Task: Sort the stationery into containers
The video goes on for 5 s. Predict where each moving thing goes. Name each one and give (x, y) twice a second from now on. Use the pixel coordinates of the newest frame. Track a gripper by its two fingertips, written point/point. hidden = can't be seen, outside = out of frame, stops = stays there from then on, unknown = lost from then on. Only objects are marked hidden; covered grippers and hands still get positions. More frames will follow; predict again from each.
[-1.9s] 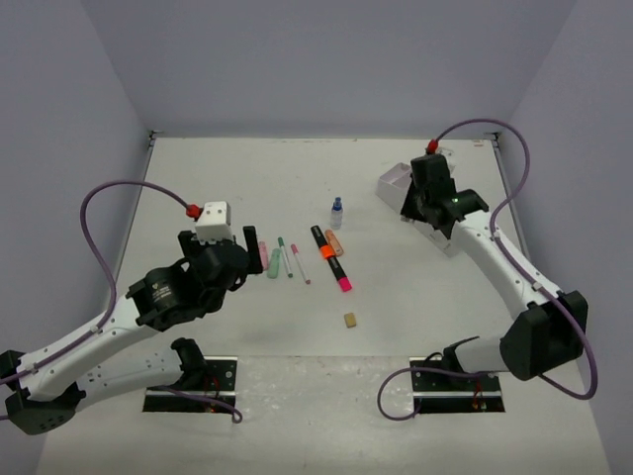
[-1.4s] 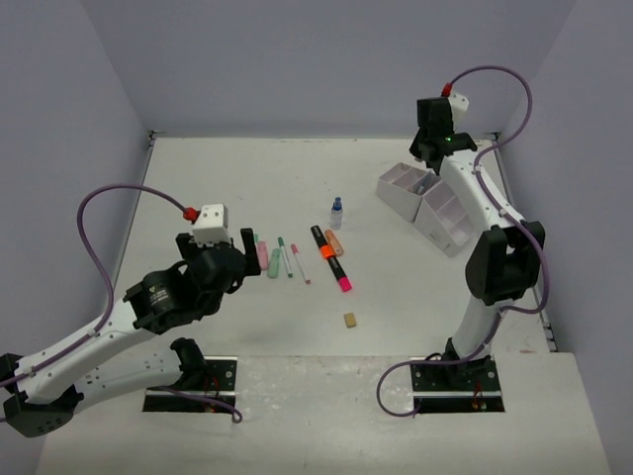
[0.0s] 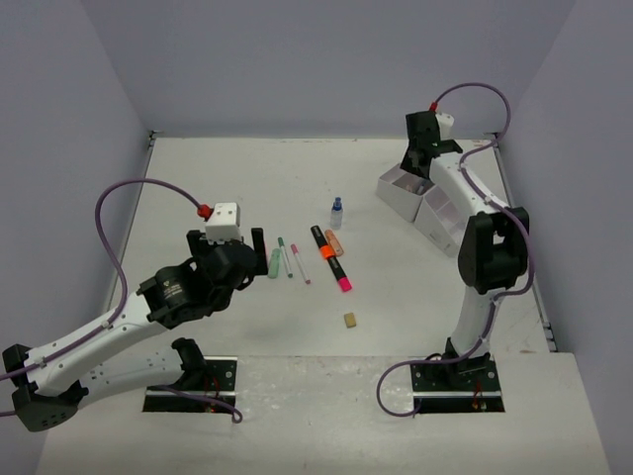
tan eraser: (350, 320) (350, 320) (350, 320) (350, 321) (347, 289) (401, 174) (406, 179) (407, 183) stops
robot's left gripper: (219, 248)/(260, 247) (217, 248)/(258, 246) (210, 251)/(251, 249) (209, 253)/(249, 252) (209, 254)/(250, 253) (209, 255)/(250, 254) (212, 254)/(252, 254) (213, 254)/(254, 254) (212, 254)/(253, 253) (230, 254)/(265, 251) (261, 245)/(268, 245)
robot's right gripper: (412, 167)/(422, 171) (351, 198)/(372, 197) (339, 291)/(355, 287) (343, 321)/(354, 318) (345, 296)/(350, 295) (405, 158)/(410, 160) (407, 173)/(412, 174) (405, 174)/(419, 177) (375, 171)/(390, 171) (343, 249)/(355, 246) (351, 252)/(363, 249)

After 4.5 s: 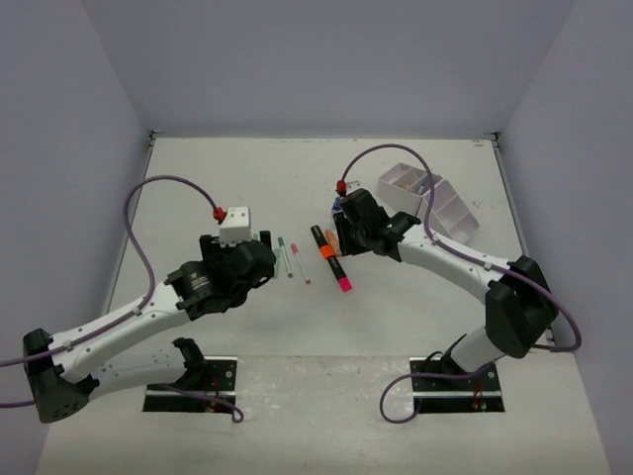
translucent green correction tape: (274, 263) (274, 263) (274, 263) (275, 264) (283, 263) (319, 256) (331, 271) (332, 271) (346, 241) (389, 177) (404, 155)
robot's left gripper: (224, 256)/(262, 253) (258, 245)/(267, 244) (271, 257)/(279, 257) (268, 264)/(279, 264) (279, 265)/(281, 266) (323, 257)/(324, 259) (335, 272)/(336, 273) (337, 281)/(337, 283) (314, 247)/(336, 263) (241, 237)/(278, 236) (240, 247)/(277, 248)
robot's right gripper: (342, 246)/(354, 243) (351, 251)/(363, 248) (353, 254)/(365, 251) (353, 253)/(364, 250) (348, 253)/(358, 250) (317, 258)/(328, 251) (329, 270)/(330, 264) (337, 271)/(337, 269) (347, 238)/(348, 237) (417, 153)/(419, 153) (404, 143)/(406, 144)

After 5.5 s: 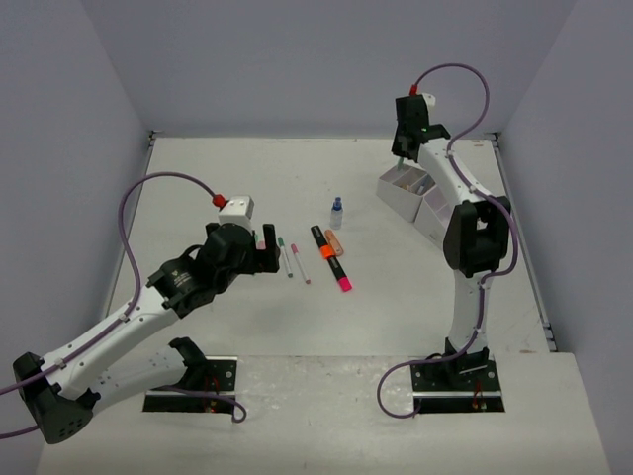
robot's left gripper: (241, 249)/(278, 250) (242, 256)/(278, 258) (255, 265)/(276, 264) (255, 255)/(269, 254) (257, 252)/(269, 252) (262, 252)/(273, 252) (257, 251)/(271, 250) (250, 252)/(264, 251) (248, 259)/(260, 258) (258, 257)/(263, 256) (293, 241)/(299, 242)
robot's right gripper: (403, 152)/(407, 152) (399, 157)/(411, 159) (399, 142)/(413, 144) (393, 179)/(406, 180) (391, 177)/(403, 178) (389, 176)/(401, 177) (389, 177)/(401, 177) (387, 178)/(399, 178) (384, 179)/(396, 179) (382, 180)/(393, 180) (335, 196)/(347, 193)

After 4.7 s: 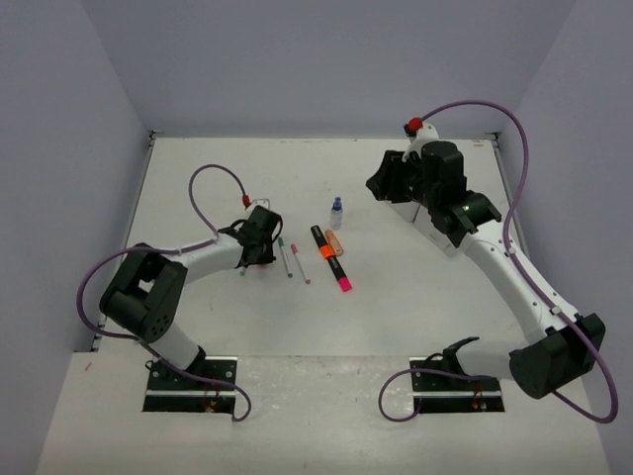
translucent pink correction tape: (259, 255) (279, 249) (300, 242) (303, 238) (302, 237) (344, 199) (397, 158) (395, 176) stops
robot's left gripper: (261, 257)/(267, 257) (297, 236)/(302, 238) (302, 239)/(307, 242) (301, 238)/(306, 241) (300, 238)/(305, 241) (267, 227)/(300, 234) (257, 235)/(291, 242) (265, 242)/(297, 250) (275, 245)/(309, 246) (313, 241)/(334, 239) (325, 246)/(338, 245)
robot's right gripper: (369, 182)/(383, 181) (305, 217)/(317, 214) (293, 229)/(305, 227) (310, 216)/(324, 215) (300, 228)/(303, 228) (371, 166)/(374, 167) (398, 157)/(401, 158) (393, 164)/(403, 166) (399, 148)/(411, 152) (401, 211)/(413, 213) (401, 212)/(413, 214)

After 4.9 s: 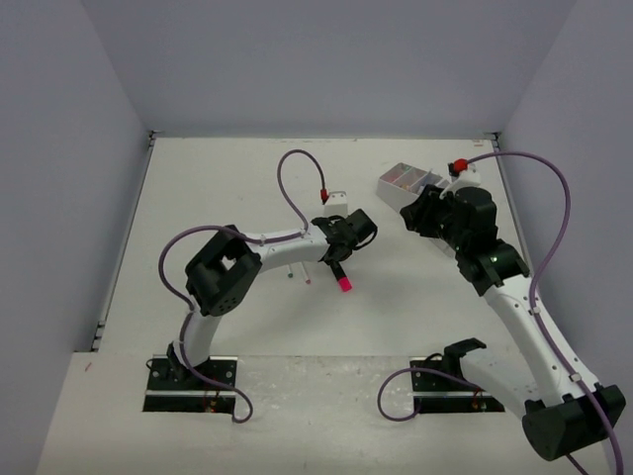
translucent orange correction tape: hidden hidden hidden hidden (340, 235) (346, 243) (344, 247) (395, 162) (400, 164) (397, 174) (394, 177)
robot's left gripper: (324, 246)/(337, 245) (330, 244)/(340, 244) (333, 246)/(340, 245) (328, 249)/(335, 249) (336, 242)/(343, 243) (343, 250)/(348, 252) (336, 246)/(354, 257) (285, 244)/(319, 247) (251, 253)/(287, 256) (252, 257)/(288, 262) (242, 256)/(280, 258)
robot's right gripper: (403, 209)/(415, 211) (397, 215)/(409, 216) (397, 215)/(408, 216) (394, 216)/(405, 217) (369, 224)/(384, 222) (348, 236)/(361, 236) (342, 236)/(345, 236) (403, 142)/(406, 144) (404, 155)/(407, 156) (398, 158)/(410, 161) (362, 149)/(395, 150)

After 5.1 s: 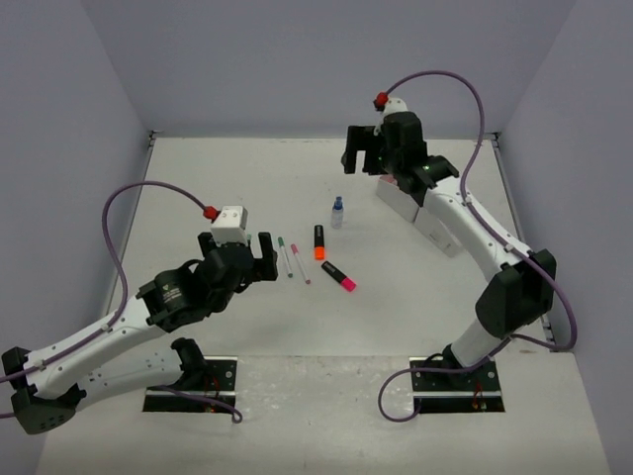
small clear bottle with blue cap: (336, 213) (336, 213) (336, 213) (348, 206) (404, 189) (457, 186) (451, 191) (447, 193) (443, 195) (434, 204) (433, 207)
robot's left gripper: (236, 253)/(275, 253) (218, 258)/(257, 258) (219, 258)/(259, 258) (218, 257)/(258, 258) (217, 257)/(257, 257) (219, 258)/(258, 259) (218, 257)/(257, 259) (219, 258)/(258, 259) stops
robot's right gripper: (345, 159)/(379, 157) (329, 199)/(350, 196) (332, 205)/(345, 203) (339, 204)/(345, 204) (437, 160)/(444, 162) (466, 175)/(473, 177) (455, 176)/(461, 179) (450, 175)/(456, 178) (447, 178)/(454, 181) (438, 184)/(455, 191) (436, 174)/(456, 182)

